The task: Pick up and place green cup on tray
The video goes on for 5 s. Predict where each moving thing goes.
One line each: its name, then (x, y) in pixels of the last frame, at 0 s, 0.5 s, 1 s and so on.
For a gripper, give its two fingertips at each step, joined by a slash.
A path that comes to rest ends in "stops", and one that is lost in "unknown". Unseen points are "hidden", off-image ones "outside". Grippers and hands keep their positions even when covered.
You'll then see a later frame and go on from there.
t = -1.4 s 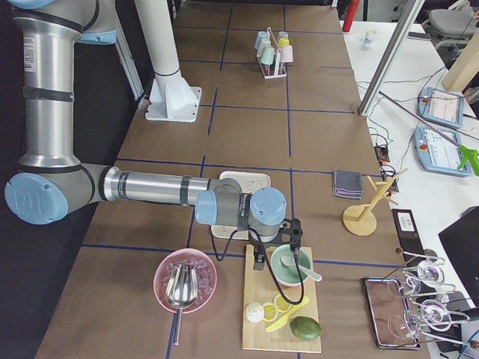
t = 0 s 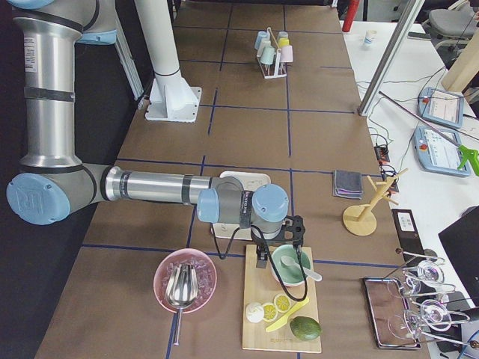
robot's right gripper: (262, 234)/(261, 261) (267, 235)/(266, 262) (267, 239)/(266, 266) (261, 224)/(259, 250) (250, 223)/(247, 246) (244, 229)/(241, 251) (240, 227)/(238, 249) (238, 228)/(235, 248) (237, 232)/(235, 244) (235, 238)/(235, 240) (237, 236)/(237, 237)

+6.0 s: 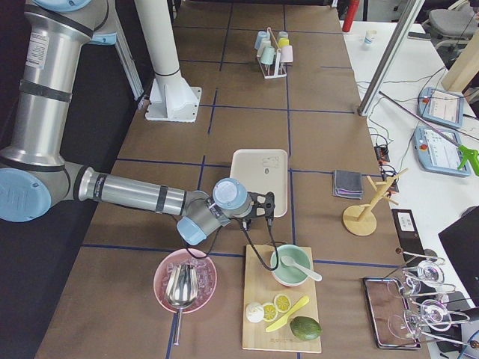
cream rectangular tray: (258, 182) (261, 151) (263, 121) (263, 103) (260, 103) (256, 103) (254, 107) stops
robot's left gripper: outside/(269, 1) outside/(269, 1) outside/(269, 1) outside/(269, 1) outside/(268, 1) outside/(268, 1) outside/(269, 1) outside/(271, 0) outside outside outside
robot's right gripper: (252, 215)/(251, 216) (265, 180)/(265, 181) (266, 138)/(265, 139) (256, 120)/(256, 121) (254, 117)/(254, 118) (252, 120)/(252, 120) (250, 118)/(250, 121) (254, 108)/(252, 122) (262, 105)/(258, 120) (269, 107)/(265, 122) (277, 113)/(274, 129)

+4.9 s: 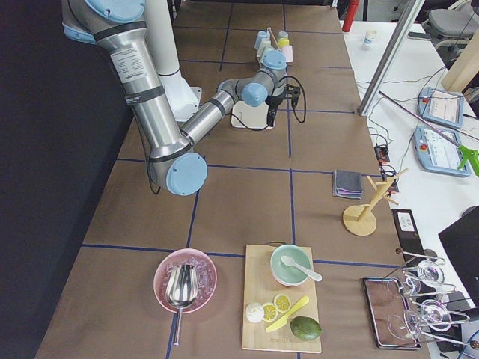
robot's left gripper: outside outside outside/(263, 2) (273, 2)/(260, 12) (262, 19)/(251, 22) (262, 33)/(252, 31) (265, 47)/(256, 42) (267, 54)/(258, 50) (272, 56)/(263, 51) stops
robot's right gripper: (275, 111)/(271, 126) (282, 123)/(281, 140) (284, 139)/(284, 157) (284, 146)/(285, 163) (284, 150)/(284, 167) (284, 153)/(284, 172) (288, 161)/(288, 181) (290, 166)/(291, 186) stops

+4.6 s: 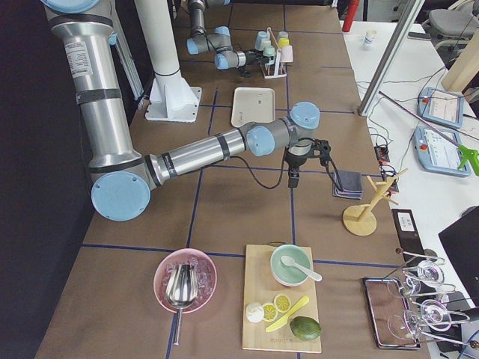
pale green cup: (268, 55) (269, 55) (270, 53) (270, 50) (271, 47) (270, 45) (270, 40) (271, 33) (271, 26) (268, 34) (267, 47)
robot's left gripper: (273, 57)/(265, 52) (273, 58)/(265, 53) (273, 56)/(267, 51) (273, 53)/(267, 48) (273, 49)/(267, 43) (273, 47)/(267, 42) (273, 41)/(267, 36) (275, 30)/(269, 26) (276, 22)/(268, 22) (273, 29)/(264, 37) (270, 39)/(262, 49)

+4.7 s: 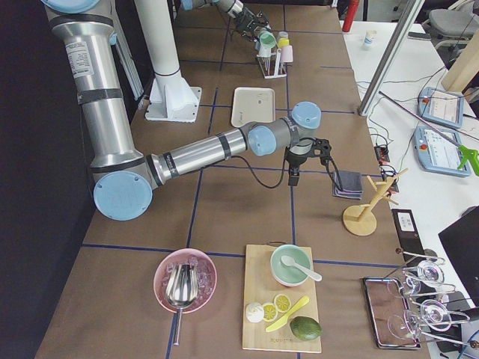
pale green cup: (266, 40) (268, 52) (270, 65) (269, 76) (266, 85) (264, 94) (263, 96) (262, 98) (261, 101) stops
robot's left gripper: (271, 32)/(263, 42) (271, 48)/(263, 58) (273, 63)/(265, 70) (273, 79)/(266, 85) (272, 88)/(264, 94) (267, 93)/(259, 98) (265, 95)/(257, 100) (265, 96)/(257, 102) (266, 95)/(256, 102) (266, 93)/(255, 101) (268, 87)/(256, 93)
robot's right gripper: (291, 164)/(291, 184) (291, 164)/(291, 185) (292, 167)/(292, 187) (294, 180)/(296, 202) (290, 192)/(292, 216) stops

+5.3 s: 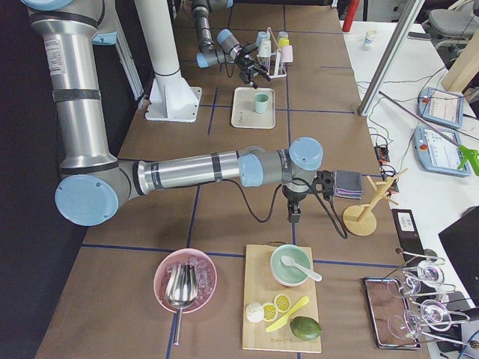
robot's left gripper: (270, 80)/(259, 87) (278, 66)/(266, 71) (287, 39)/(277, 43) (291, 13)/(283, 16) (290, 1)/(285, 4) outside/(279, 2) outside outside/(266, 1) stops
robot's right gripper: (289, 194)/(291, 218) (289, 194)/(291, 218) (290, 194)/(292, 218) (290, 198)/(292, 222) (282, 211)/(284, 237) (272, 225)/(273, 252) (268, 230)/(268, 258) (267, 231)/(267, 258) (267, 231)/(266, 259) (265, 233)/(265, 260) (263, 237)/(261, 264)

